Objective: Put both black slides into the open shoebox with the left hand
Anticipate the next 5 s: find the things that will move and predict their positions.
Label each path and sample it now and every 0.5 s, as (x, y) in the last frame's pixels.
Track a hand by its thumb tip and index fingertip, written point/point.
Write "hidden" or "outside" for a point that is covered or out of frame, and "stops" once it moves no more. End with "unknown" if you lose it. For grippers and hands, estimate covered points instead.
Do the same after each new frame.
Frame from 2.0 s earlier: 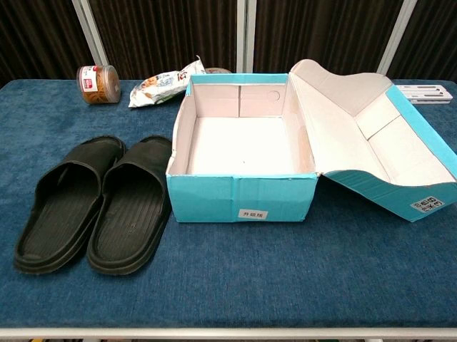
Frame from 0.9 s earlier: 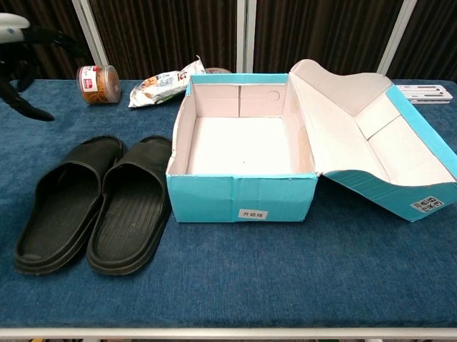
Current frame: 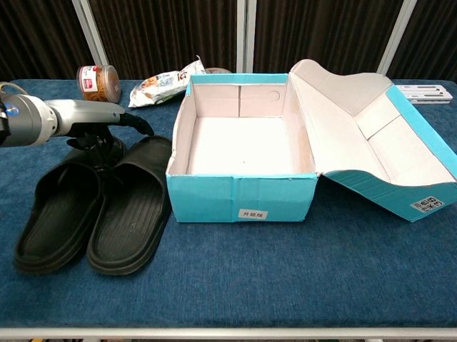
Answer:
black slide: (133, 204) (134, 204) (125, 160) (133, 68) (223, 79) (261, 102) (269, 121) (273, 134) (271, 130) stops
left robot hand: (122, 186)/(153, 135) (133, 187)/(149, 145) (109, 142)/(120, 102) (109, 58)/(111, 23) (202, 72)/(202, 39) (240, 95)/(240, 60) (250, 116)/(248, 82) (256, 131)/(251, 99) (257, 124)/(254, 70) (250, 125)/(263, 63) (259, 150)/(286, 85)

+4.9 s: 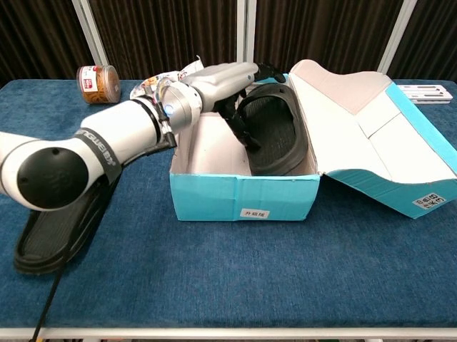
black slide: (271, 130) (271, 135) (269, 137) (268, 136) (268, 136) (268, 136) (268, 136) (268, 136) (268, 136) (269, 137) (269, 141)
black slide: (69, 204) (69, 204) (69, 204) (69, 204) (69, 204) (69, 204) (67, 203) (85, 104) (168, 63) (204, 88) (210, 119)
left robot hand: (259, 148)/(284, 81) (260, 160)/(291, 99) (257, 166)/(292, 105) (204, 113)/(231, 42) (82, 161)/(112, 99) (65, 181)/(92, 129) (67, 178)/(89, 143) (66, 89)/(77, 55) (149, 51)/(154, 13) (184, 77)/(199, 24) (193, 107)/(205, 64)

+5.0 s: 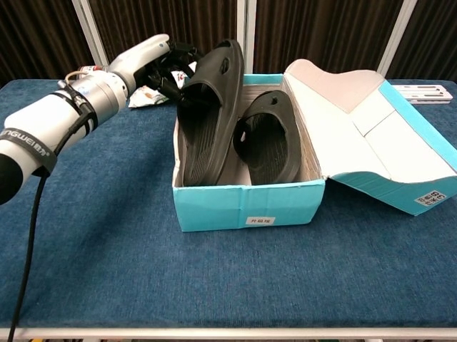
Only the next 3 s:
black slide: (210, 118) (205, 134) (209, 142) (211, 148) stops
left robot hand: (193, 105)/(206, 62) (190, 127)/(198, 89) (195, 137)/(207, 90) (193, 143)/(215, 88) (191, 148)/(227, 96) (197, 151)/(231, 99) (77, 77)/(87, 10)

